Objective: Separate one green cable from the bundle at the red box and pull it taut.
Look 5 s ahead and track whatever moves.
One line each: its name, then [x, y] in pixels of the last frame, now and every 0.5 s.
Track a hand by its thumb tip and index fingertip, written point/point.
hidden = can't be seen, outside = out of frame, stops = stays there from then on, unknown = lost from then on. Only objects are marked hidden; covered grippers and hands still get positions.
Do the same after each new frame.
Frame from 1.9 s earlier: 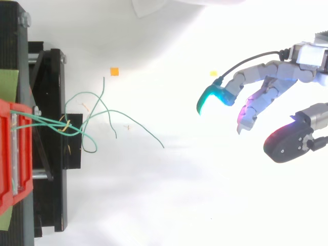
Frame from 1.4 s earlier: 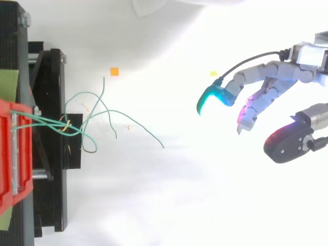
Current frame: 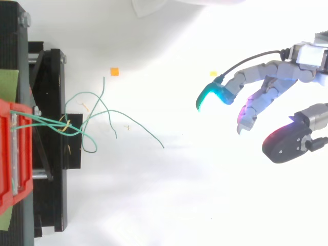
robot hand: [262, 146]/[199, 112] [262, 146]/[197, 111] [262, 146]/[196, 112] [262, 146]/[196, 112] [262, 146]/[197, 112] [262, 146]/[197, 112] [262, 146]/[197, 113] [262, 146]/[198, 113] [262, 137]/[198, 113] [263, 128]/[199, 113] [262, 134]/[199, 114]

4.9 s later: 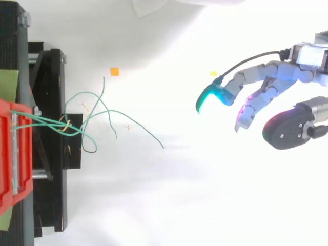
robot hand: [262, 132]/[199, 114] [262, 140]/[200, 114] [262, 141]/[200, 114] [263, 146]/[201, 115] [263, 152]/[204, 116] [263, 152]/[204, 116] [263, 151]/[204, 116] [263, 149]/[204, 116] [262, 148]/[204, 116] [261, 139]/[204, 116] [262, 134]/[204, 116]

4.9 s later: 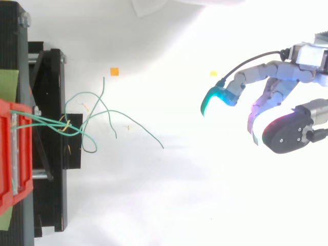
robot hand: [261, 136]/[204, 116] [266, 125]/[203, 116] [268, 126]/[202, 116] [267, 137]/[202, 116] [266, 147]/[202, 116] [266, 150]/[202, 116] [266, 152]/[202, 116] [266, 156]/[202, 116] [266, 162]/[202, 116] [262, 162]/[200, 116] [257, 156]/[200, 114]

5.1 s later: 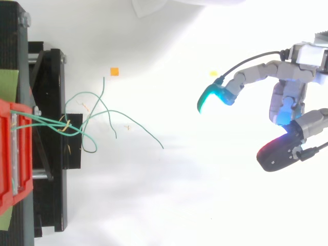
robot hand: [257, 155]/[200, 113] [257, 155]/[202, 113] [256, 155]/[202, 114] [256, 154]/[202, 114] [256, 154]/[202, 114] [255, 154]/[202, 114] [261, 164]/[202, 113] [260, 163]/[205, 117] stops

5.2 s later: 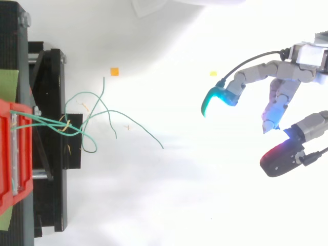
green cable bundle: [79, 119] [79, 119] [79, 119] [79, 119] [79, 119] [79, 119] [76, 115] [76, 108] [89, 105] [93, 100] [94, 92]
robot hand: [260, 161]/[205, 117] [260, 161]/[205, 117] [260, 161]/[205, 118] [260, 162]/[205, 118] [261, 162]/[204, 118] [262, 162]/[205, 117] [262, 162]/[201, 111] [262, 162]/[195, 104] [261, 161]/[202, 115] [260, 160]/[209, 121] [257, 158]/[212, 124]
gloved human hand on the left: outside outside outside outside outside [29, 18]/[16, 16] [42, 51]/[27, 66] [60, 93]/[57, 132] [47, 99]/[72, 139] [41, 109]/[81, 142] [39, 117]/[92, 143]
bare human hand on the right: outside outside outside outside outside outside [95, 89]/[91, 91] [91, 75]/[87, 78] [88, 69]/[84, 73] [97, 72]/[92, 76] [107, 73]/[103, 77]

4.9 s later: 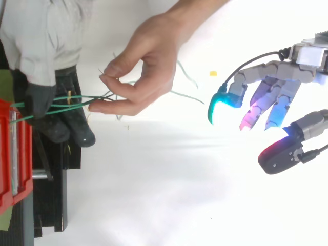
green cable bundle: [95, 96] [91, 81] [113, 86] [110, 92] [116, 84] [114, 83] [112, 84] [100, 87] [88, 85] [85, 89] [95, 87]
robot hand: [258, 158]/[213, 125] [255, 155]/[210, 122] [255, 155]/[206, 118] [258, 160]/[207, 117] [257, 159]/[208, 118] [257, 158]/[210, 120] [255, 156]/[208, 119] [255, 155]/[203, 114] [255, 155]/[202, 113] stops
gloved human hand on the left: [37, 116]/[89, 143] [48, 124]/[101, 142] [64, 134]/[108, 141] [56, 124]/[99, 131] [60, 128]/[102, 134] [64, 132]/[104, 141] [68, 128]/[102, 140] [71, 125]/[97, 144] [72, 123]/[97, 145] stops
bare human hand on the right: [107, 72]/[102, 77] [110, 74]/[105, 76] [112, 84]/[109, 85] [111, 87]/[106, 89] [114, 76]/[111, 80] [111, 73]/[108, 77] [116, 84]/[112, 87] [106, 101]/[104, 104] [91, 105]/[92, 109] [92, 97]/[94, 104] [97, 94]/[90, 104]

